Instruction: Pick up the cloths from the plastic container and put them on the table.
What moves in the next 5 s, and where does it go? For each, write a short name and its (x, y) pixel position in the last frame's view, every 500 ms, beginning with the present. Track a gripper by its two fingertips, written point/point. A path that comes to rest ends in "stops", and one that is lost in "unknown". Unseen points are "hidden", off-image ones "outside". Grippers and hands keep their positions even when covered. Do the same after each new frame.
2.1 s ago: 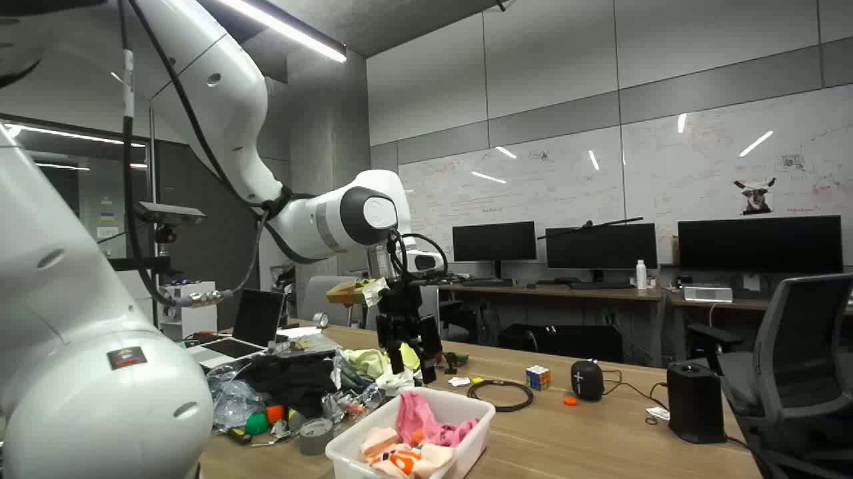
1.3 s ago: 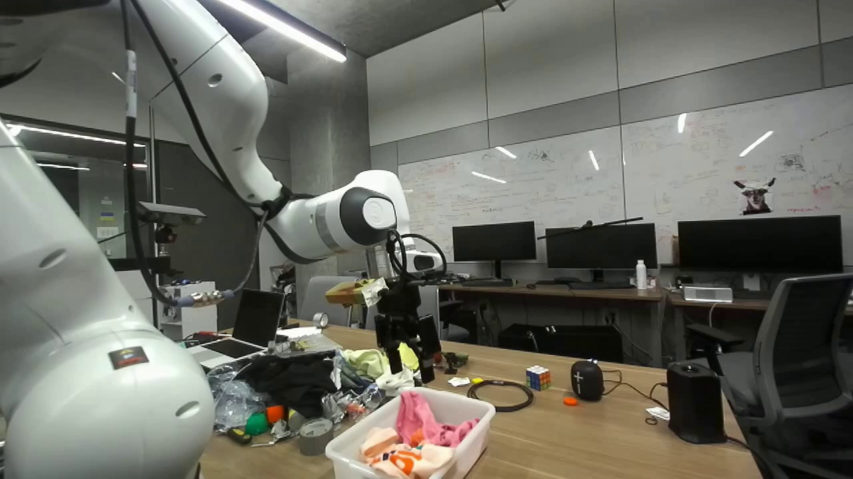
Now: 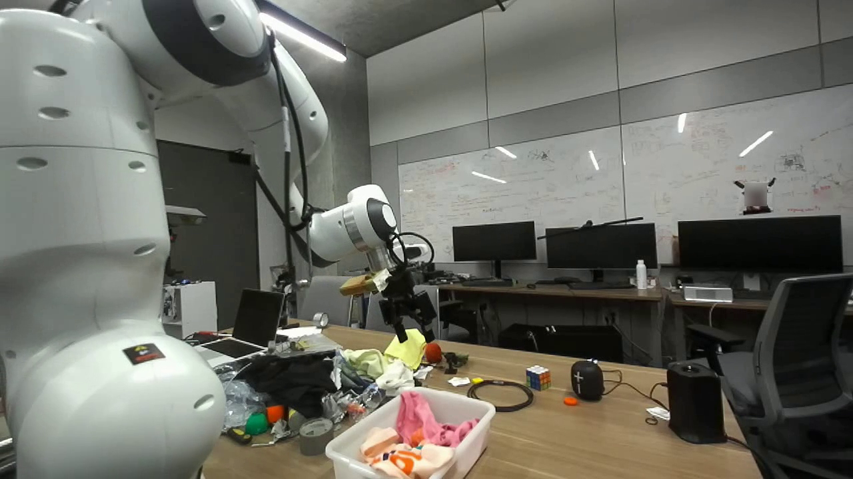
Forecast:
peach cloth with orange print: (404, 456) (404, 456) (404, 456) (404, 456) (404, 457) (404, 458) (404, 459) (404, 459) (406, 456) (425, 440) (464, 411)
gripper: (431, 340)/(405, 341) (418, 366)/(392, 364) (409, 398)/(384, 394) (397, 423)/(373, 417) (390, 446)/(366, 439) (397, 462)/(373, 457) (402, 470)/(379, 466) (402, 473)/(390, 470) (402, 470)/(401, 470) (427, 445)/(425, 444) (469, 380)/(468, 380)

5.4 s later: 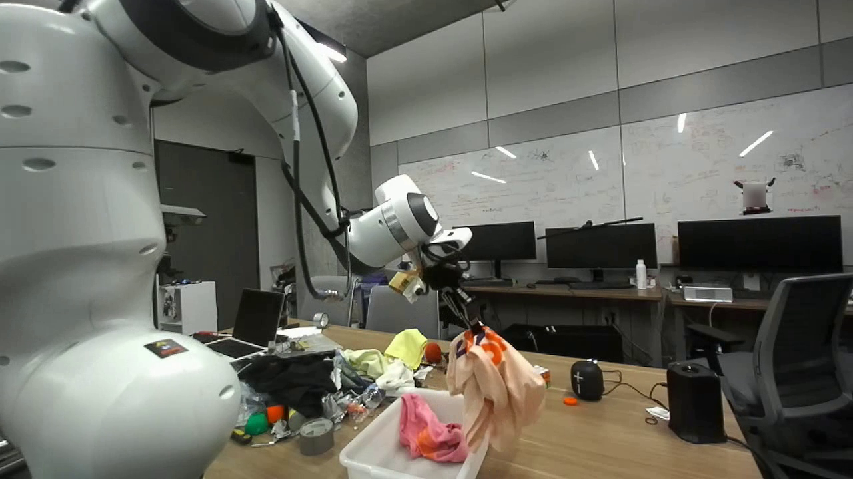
peach cloth with orange print: (496, 387) (514, 404) (550, 456) hidden hidden hidden hidden hidden hidden hidden hidden
gripper: (479, 332)/(478, 331) (505, 334)/(504, 334) (539, 399)/(538, 398) (539, 414)/(531, 408) (508, 376)/(492, 372) (454, 327)/(436, 329) (416, 304)/(396, 307) (417, 308)/(398, 310) (422, 328)/(404, 329) (425, 361)/(407, 362) (435, 382)/(415, 381)

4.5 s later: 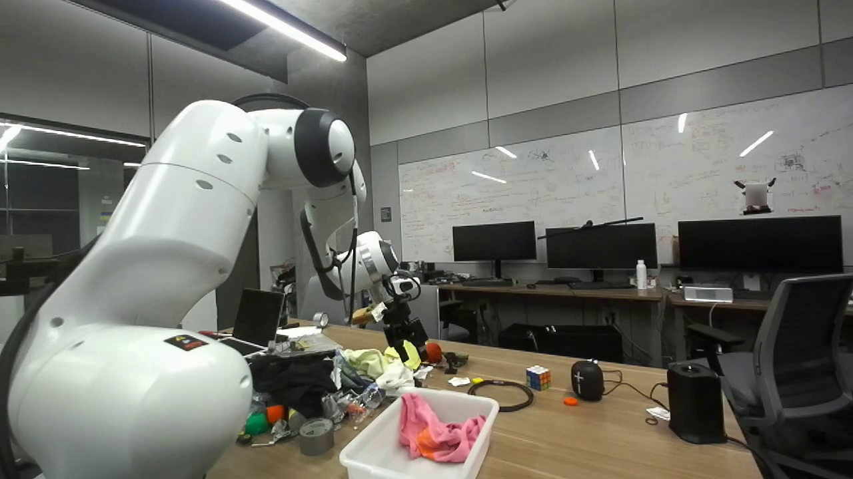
gripper: (425, 359)/(407, 360) (434, 381)/(414, 380) (446, 388)/(422, 388) (455, 392)/(427, 395) (453, 402)/(425, 407) (453, 415)/(424, 419) (454, 423)/(425, 426) (452, 427)/(423, 429) (452, 435)/(423, 436) (445, 437)/(432, 438) (442, 435)/(438, 435)

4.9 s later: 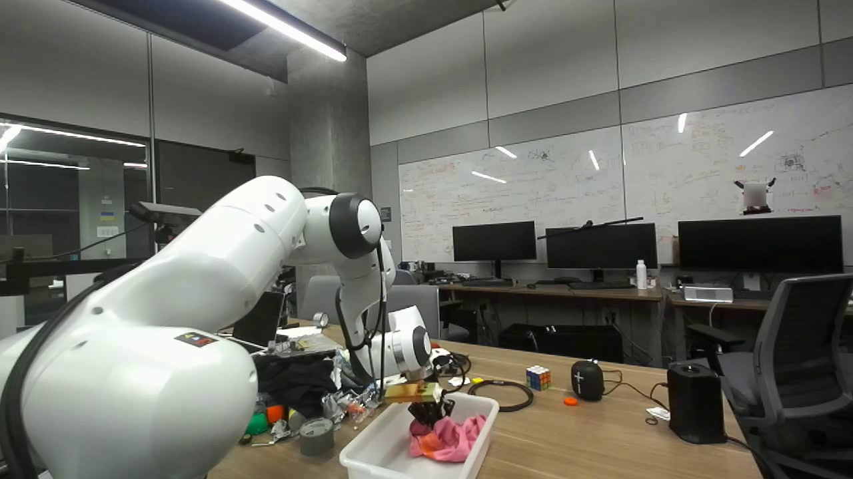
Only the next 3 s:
pink cloth: (445, 438) (449, 429) (461, 397) (486, 368) (520, 369) (552, 411) hidden
gripper: (441, 436)/(438, 436) (447, 421)/(443, 421) (464, 386)/(460, 386) (479, 347)/(475, 347) (503, 335)/(499, 335) (532, 372)/(529, 372) (544, 405)/(529, 399)

